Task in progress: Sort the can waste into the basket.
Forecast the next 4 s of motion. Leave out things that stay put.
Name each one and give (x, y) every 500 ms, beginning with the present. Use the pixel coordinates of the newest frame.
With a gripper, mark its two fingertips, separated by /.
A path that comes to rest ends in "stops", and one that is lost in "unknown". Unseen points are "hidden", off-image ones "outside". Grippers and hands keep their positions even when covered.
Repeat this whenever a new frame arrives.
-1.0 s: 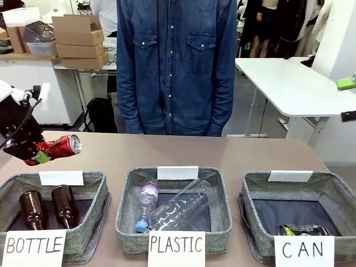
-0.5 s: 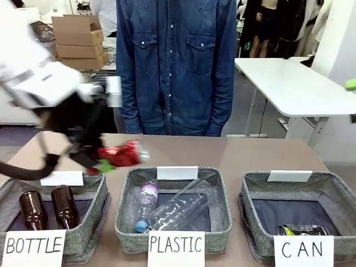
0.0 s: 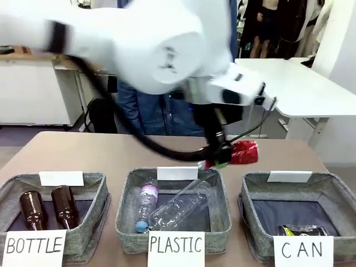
crushed red can: (229, 154) (260, 165) (291, 175) (291, 187) (290, 199) (291, 210) (296, 217) stops
robot's left gripper: (221, 167)/(216, 156) (264, 182)/(257, 171) (281, 184)/(277, 172) (298, 191)/(298, 179) (297, 196)/(295, 175) (282, 183)/(278, 160) (221, 147)/(212, 132) (137, 125)/(120, 127) (78, 128)/(73, 141)
robot's right gripper: outside outside outside outside outside outside outside (298, 126)/(286, 102) (251, 133)/(242, 100)

